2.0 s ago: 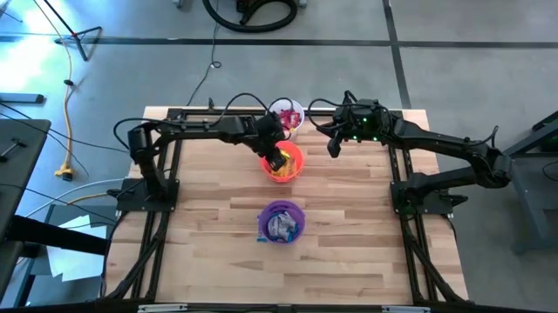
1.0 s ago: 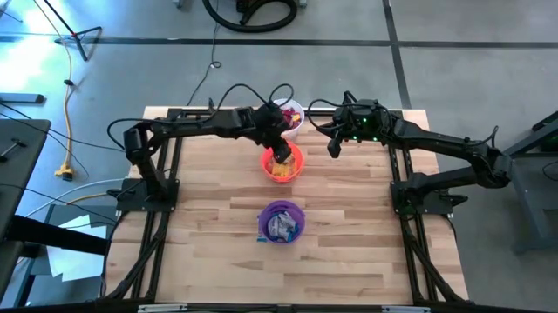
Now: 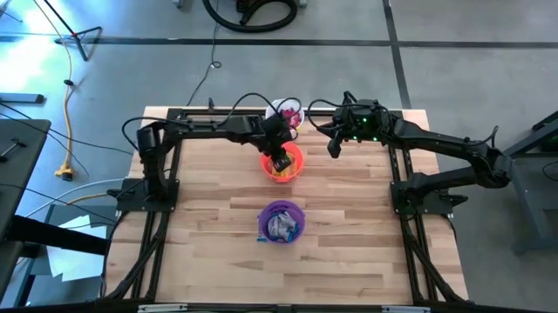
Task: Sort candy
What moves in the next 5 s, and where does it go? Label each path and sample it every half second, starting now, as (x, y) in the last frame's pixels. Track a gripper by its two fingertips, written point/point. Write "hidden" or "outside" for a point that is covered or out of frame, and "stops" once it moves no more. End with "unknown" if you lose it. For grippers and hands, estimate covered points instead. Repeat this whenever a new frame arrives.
blue and white wrapped candy: (261, 229) (261, 229) (261, 229) (261, 229) (261, 228) (261, 228) (261, 228) (258, 226) (262, 216) (275, 197) (291, 195)
robot's left gripper: (285, 155)/(286, 156) (285, 160)/(285, 160) (281, 153)/(281, 153) (247, 196)/(247, 196) (233, 227)/(233, 227) (247, 233)/(251, 237) (261, 234)/(266, 239) (262, 231)/(263, 232) (248, 233)/(248, 233) (265, 213)/(265, 213) (289, 199)/(289, 199)

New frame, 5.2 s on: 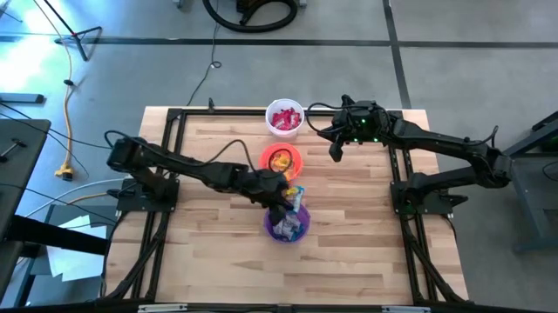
blue and white wrapped candy: (297, 199) (291, 211) (288, 216) (286, 214) (286, 217) stops
robot's left gripper: (292, 207)/(292, 207) (286, 215)/(287, 215) (280, 223)/(280, 223) (280, 217)/(280, 218) (279, 213)/(281, 217) (279, 184)/(279, 186) (266, 163)/(266, 163) (248, 148)/(248, 148) (235, 154)/(235, 154) (223, 160)/(223, 160) (217, 163)/(217, 163)
robot's right gripper: (318, 133)/(318, 133) (318, 134)/(318, 134) (318, 134)/(318, 134) (318, 134)/(318, 134) (318, 134)/(318, 134) (318, 133)/(318, 133) (315, 133)/(315, 133) (320, 130)/(320, 130) (330, 127)/(330, 127) (335, 132)/(335, 132) (339, 143)/(339, 143)

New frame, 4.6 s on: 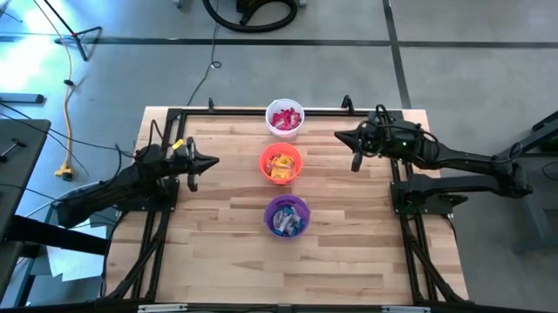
robot's right gripper: (335, 134)/(335, 134) (347, 144)/(347, 144) (358, 147)/(358, 147) (355, 151)/(355, 151) stops

